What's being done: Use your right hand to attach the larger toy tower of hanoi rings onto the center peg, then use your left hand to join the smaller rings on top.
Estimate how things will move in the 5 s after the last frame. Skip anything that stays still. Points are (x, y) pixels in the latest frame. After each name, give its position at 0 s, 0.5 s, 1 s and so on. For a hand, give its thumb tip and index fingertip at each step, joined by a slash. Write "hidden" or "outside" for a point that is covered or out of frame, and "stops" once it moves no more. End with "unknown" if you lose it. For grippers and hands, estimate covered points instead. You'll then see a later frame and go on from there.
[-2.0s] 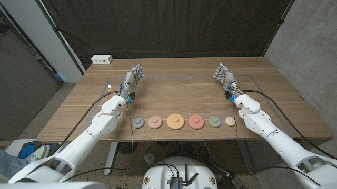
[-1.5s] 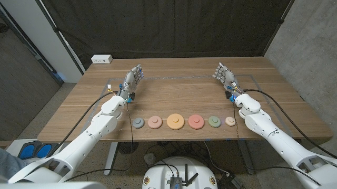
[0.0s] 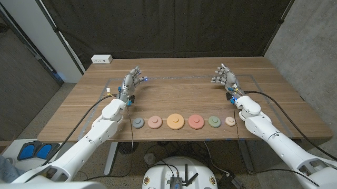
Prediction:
left robot hand: (147, 79)/(137, 67) (147, 80)/(137, 67) (146, 83)/(137, 69) (146, 85)/(140, 70) (146, 85)/(143, 72) (145, 79)/(139, 72) (145, 77)/(138, 71) (146, 78)/(137, 69) (146, 78)/(137, 67) stops
right robot hand: (211, 81)/(222, 64) (212, 83)/(220, 65) (213, 85)/(219, 66) (216, 86)/(219, 67) (217, 87)/(217, 69) (215, 77)/(219, 69) (214, 74)/(220, 69) (212, 75)/(219, 68) (211, 76)/(218, 66) (210, 77)/(217, 64) (210, 78)/(216, 64)

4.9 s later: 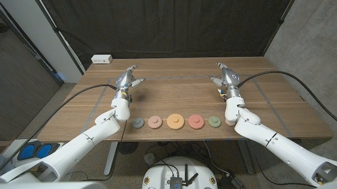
left robot hand: (145, 79)/(138, 66) (146, 81)/(141, 68) (146, 83)/(143, 70) (147, 84)/(144, 72) (148, 85)/(145, 73) (151, 85)/(147, 74) (151, 85)/(147, 74) (149, 84)/(145, 72) (148, 83)/(145, 71) stops
right robot hand: (210, 77)/(216, 64) (210, 79)/(215, 65) (211, 81)/(215, 67) (212, 82)/(215, 69) (213, 83)/(216, 71) (215, 86)/(219, 74) (215, 89)/(219, 76) (216, 94)/(219, 80) (216, 97)/(219, 84) (216, 102)/(218, 87) (215, 106)/(216, 90)

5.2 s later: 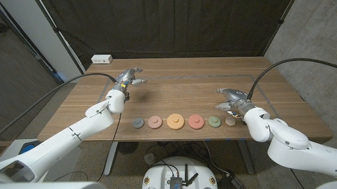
right robot hand: (215, 108)/(216, 91) (214, 112)/(215, 95) (214, 118)/(216, 99) (214, 121)/(215, 103) (212, 122)/(213, 103) (207, 123)/(208, 103) (202, 123)/(203, 103) (199, 123)/(199, 103) (197, 124)/(197, 104) (197, 127)/(196, 106) (196, 129)/(195, 108)

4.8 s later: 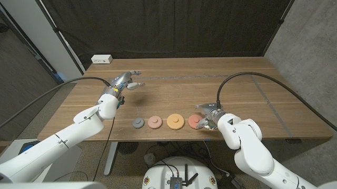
right robot hand: (196, 128)/(195, 107) (196, 129)/(195, 109) stops

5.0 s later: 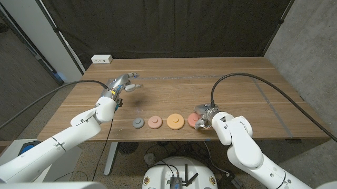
coral red toy ring: (195, 120) (194, 119) (191, 118) (187, 118) (182, 118) (179, 118) (177, 118) (175, 118) stops
right robot hand: (195, 129)/(194, 111) (194, 127)/(193, 109) (191, 127)/(189, 109) (188, 127)/(185, 109) (184, 126)/(180, 108) (180, 126)/(176, 108) (179, 126)/(174, 108) (177, 126)/(172, 108) stops

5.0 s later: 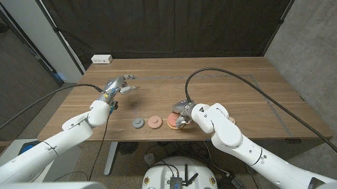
right robot hand: (178, 128)/(172, 111) (178, 128)/(172, 111) (178, 128)/(173, 111) (178, 127)/(173, 111) (179, 127)/(174, 110) (180, 127)/(175, 110) (180, 125)/(177, 109) (182, 121)/(179, 105) (187, 117)/(185, 103) (192, 117)/(190, 101) (196, 116)/(194, 100)

